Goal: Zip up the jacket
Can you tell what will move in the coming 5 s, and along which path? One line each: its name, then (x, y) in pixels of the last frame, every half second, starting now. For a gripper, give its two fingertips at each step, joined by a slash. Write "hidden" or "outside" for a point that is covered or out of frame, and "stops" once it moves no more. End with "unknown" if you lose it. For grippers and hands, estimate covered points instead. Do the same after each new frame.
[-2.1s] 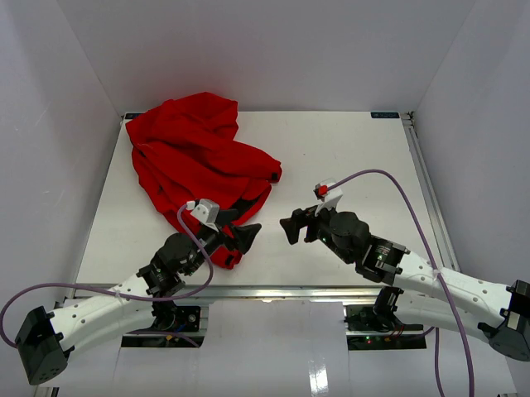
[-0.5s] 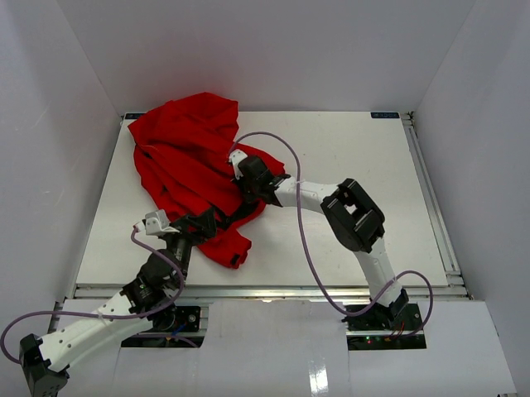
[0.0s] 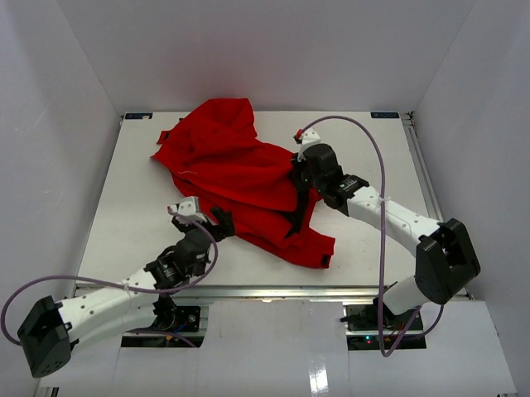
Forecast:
robot's left gripper: (204, 216)/(229, 211) (234, 229)/(257, 226) (233, 220)/(233, 220) (194, 214)/(205, 208) (207, 208)/(224, 203) (204, 211)/(220, 206) (198, 209)/(214, 203) (194, 208)/(210, 201) (193, 208)/(210, 202) (199, 209)/(216, 203) (218, 212)/(233, 211)
robot's right gripper: (290, 176)/(290, 176) (295, 184)/(295, 184) (299, 186)/(300, 186) (302, 209)/(304, 209) (288, 203)/(302, 198) (294, 208)/(312, 200) (274, 213)/(290, 202) (257, 232)/(268, 217) (261, 232)/(270, 221) (271, 219)/(271, 219) (261, 205)/(261, 205)

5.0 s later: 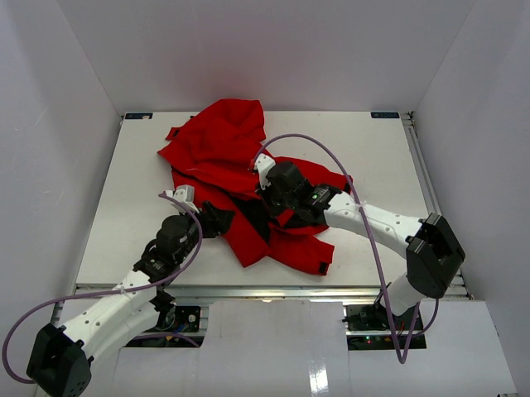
robot's left gripper: (217, 212)/(233, 211) (220, 211)/(236, 210) (221, 211)/(236, 211) (221, 211)/(236, 211) (221, 211)/(237, 211) (238, 216)/(250, 218) (247, 219)/(256, 223) (249, 219)/(258, 222) (252, 225)/(252, 225) (247, 225)/(248, 226) (246, 224)/(247, 225)
robot's right gripper: (261, 206)/(261, 206) (263, 205)/(263, 205) (262, 209)/(264, 208) (262, 209)/(262, 209) (265, 200)/(265, 200) (254, 204)/(254, 204) (247, 209)/(247, 209) (239, 212)/(239, 212) (237, 216)/(237, 216) (247, 221)/(250, 218) (258, 237)/(262, 232)

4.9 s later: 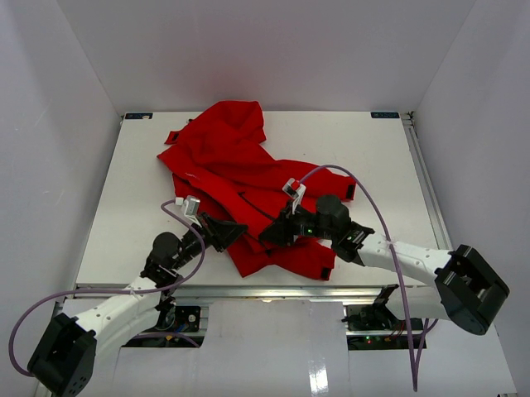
red jacket: (248, 190) (248, 193) (248, 194) (248, 194) (248, 194) (248, 200) (248, 203) (248, 204) stops
robot's left gripper: (246, 225)/(247, 225) (246, 224)/(247, 225) (245, 220)/(252, 224) (235, 226)/(244, 227) (234, 233)/(240, 233) (241, 232)/(242, 232) (244, 232)/(244, 232) (244, 232)/(244, 232) (245, 234)/(245, 234) (242, 231)/(248, 237) (242, 234)/(242, 234)
robot's right gripper: (258, 236)/(261, 231) (256, 241)/(258, 237) (253, 246)/(253, 246) (252, 246)/(252, 246) (244, 249)/(244, 249) (239, 262)/(242, 256) (235, 267)/(240, 254) (234, 266)/(238, 255) (235, 262)/(237, 252) (237, 259)/(237, 259) (237, 259)/(237, 257)

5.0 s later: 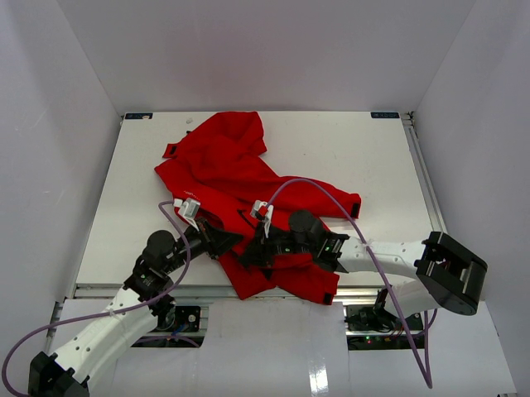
robot's left gripper: (242, 234)/(242, 234) (242, 236)/(242, 236) (245, 237)/(245, 237) (245, 239)/(245, 239) (247, 239)/(247, 239) (236, 231)/(244, 234) (238, 236)/(245, 238) (244, 240)/(244, 240) (246, 245)/(246, 245) stops

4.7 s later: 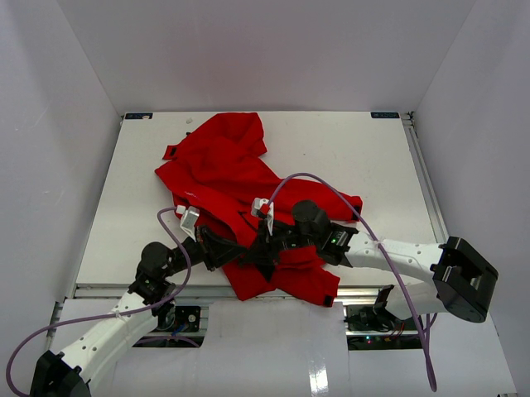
robot's left gripper: (247, 248)/(247, 248) (248, 248)/(248, 248) (239, 227)/(247, 235) (222, 238)/(233, 233) (219, 253)/(232, 245) (233, 266)/(247, 259) (237, 277)/(251, 270) (244, 280)/(262, 270) (249, 285)/(257, 280) stops
robot's right gripper: (241, 259)/(241, 259) (241, 262)/(241, 260) (244, 254)/(244, 254) (273, 217)/(273, 217) (274, 217)/(274, 217) (274, 218)/(274, 218) (276, 218)/(276, 218) stops

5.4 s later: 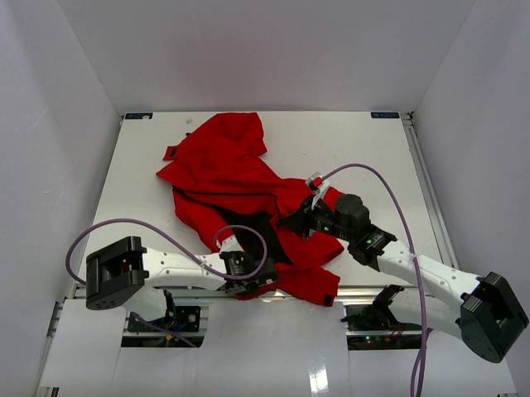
robot's left gripper: (251, 285)/(257, 281) (252, 284)/(255, 282) (240, 275)/(240, 275) (245, 252)/(245, 252) (243, 245)/(243, 245) (245, 248)/(245, 248) (240, 243)/(240, 243) stops
robot's right gripper: (280, 220)/(280, 220) (281, 221)/(281, 221) (280, 222)/(280, 222) (263, 237)/(263, 237) (255, 247)/(255, 247) (255, 245)/(255, 245) (255, 243)/(255, 243) (254, 244)/(254, 244) (251, 245)/(251, 245) stops

